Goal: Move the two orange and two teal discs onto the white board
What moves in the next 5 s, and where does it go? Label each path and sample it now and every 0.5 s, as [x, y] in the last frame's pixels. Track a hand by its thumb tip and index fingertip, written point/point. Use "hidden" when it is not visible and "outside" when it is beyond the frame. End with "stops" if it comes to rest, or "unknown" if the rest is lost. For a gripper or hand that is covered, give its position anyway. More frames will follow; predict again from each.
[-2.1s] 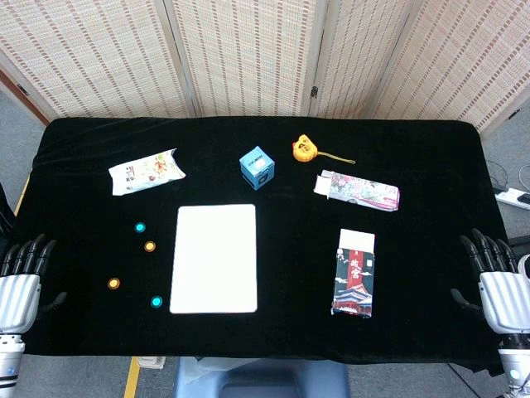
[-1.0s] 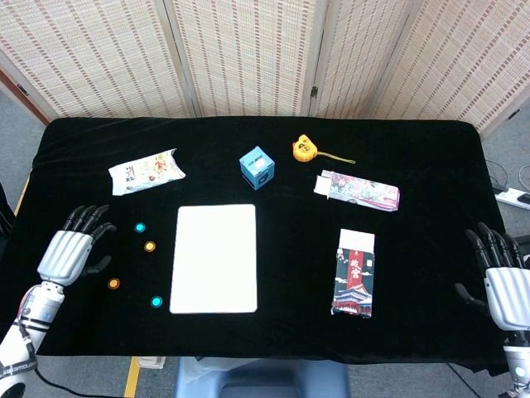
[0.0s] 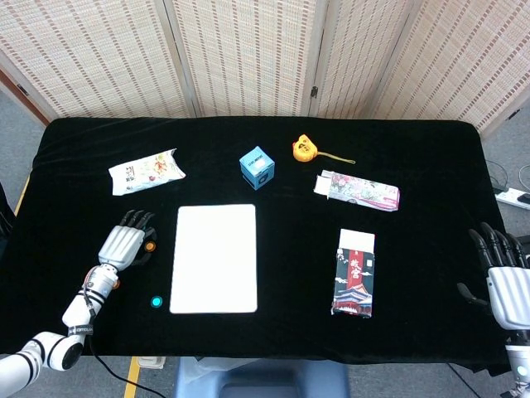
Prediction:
orange disc: [150, 246] [150, 246] [150, 246] [154, 245] [172, 237] [191, 233] stops
left hand: [149, 255]/[154, 238] [146, 254]/[150, 238] [148, 253]/[152, 239] [151, 251]/[156, 237] [168, 245]/[174, 230] [187, 240]/[193, 226] [171, 238]/[178, 218] [147, 237]/[152, 219] [140, 235]/[145, 220] stops
right hand: [460, 284]/[471, 231] [463, 283]/[475, 229] [464, 284]/[476, 230] [464, 285]/[477, 231] [466, 286]/[479, 232] [472, 289]/[487, 235] [469, 286]/[483, 232] [465, 284]/[479, 230] stops

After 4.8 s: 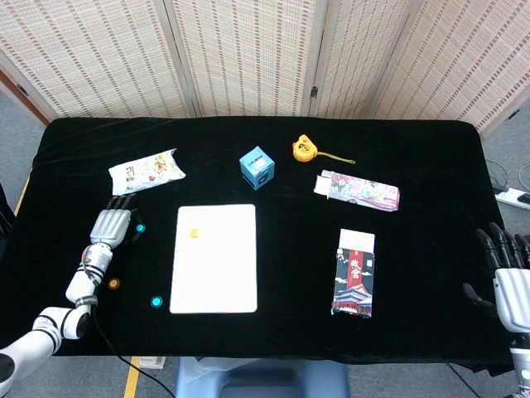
teal disc: [140, 228] [146, 230] [173, 252] [190, 261] [199, 265] stops
left hand: [137, 235]/[140, 221] [143, 237]/[147, 222] [169, 260]/[176, 245] [186, 268]/[194, 254] [190, 270]/[203, 251] [153, 266]/[164, 246] [124, 279]/[132, 259] [113, 289]/[120, 270] stops
right hand: [465, 285]/[478, 231] [465, 284]/[479, 231] [465, 284]/[478, 231] [467, 285]/[481, 231] [469, 286]/[484, 231] [464, 284]/[478, 229] [458, 282]/[469, 227] stops

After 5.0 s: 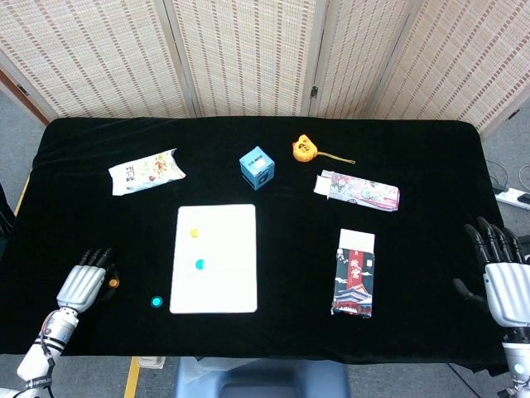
orange disc: [113, 283] [132, 263] [184, 239] [208, 232] stops
left hand: [112, 291]/[117, 275] [130, 270]/[136, 255] [182, 246]/[189, 232] [205, 239]/[213, 226] [210, 240]/[217, 227] [208, 240]/[218, 223] [192, 241]/[201, 223] [161, 264]/[170, 248] [155, 293]/[166, 280] [157, 310]/[169, 294] [154, 311]/[164, 296]
right hand: [455, 280]/[467, 226] [456, 279]/[468, 225] [460, 280]/[473, 226] [463, 281]/[476, 226] [465, 282]/[479, 228] [465, 283]/[480, 228] [467, 283]/[482, 227] [460, 281]/[474, 226] stops

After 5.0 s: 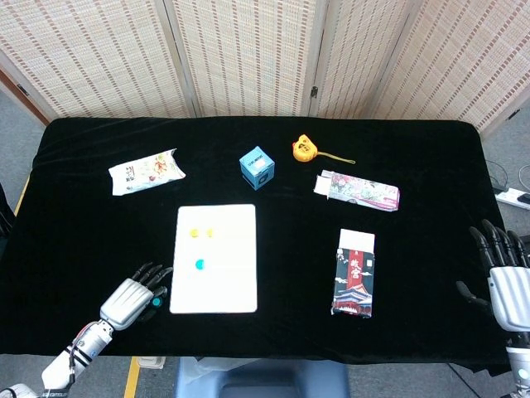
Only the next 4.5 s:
teal disc: [157, 302] [157, 302] [154, 300] [183, 281] [210, 270] [219, 264] stops
left hand: [154, 311]/[164, 296] [153, 309]/[161, 295] [152, 308]/[158, 294] [180, 288]/[189, 275] [206, 278]/[216, 265] [217, 271]/[226, 259] [212, 273]/[221, 260] [210, 266]/[228, 232] [146, 252]/[151, 213] [108, 244]/[105, 202]
right hand: [458, 283]/[471, 228] [459, 284]/[472, 229] [460, 283]/[473, 229] [463, 282]/[477, 228] [464, 282]/[479, 227] [465, 281]/[479, 227] [465, 281]/[479, 227] [465, 281]/[480, 226] [467, 282]/[483, 226] [469, 282]/[485, 226]

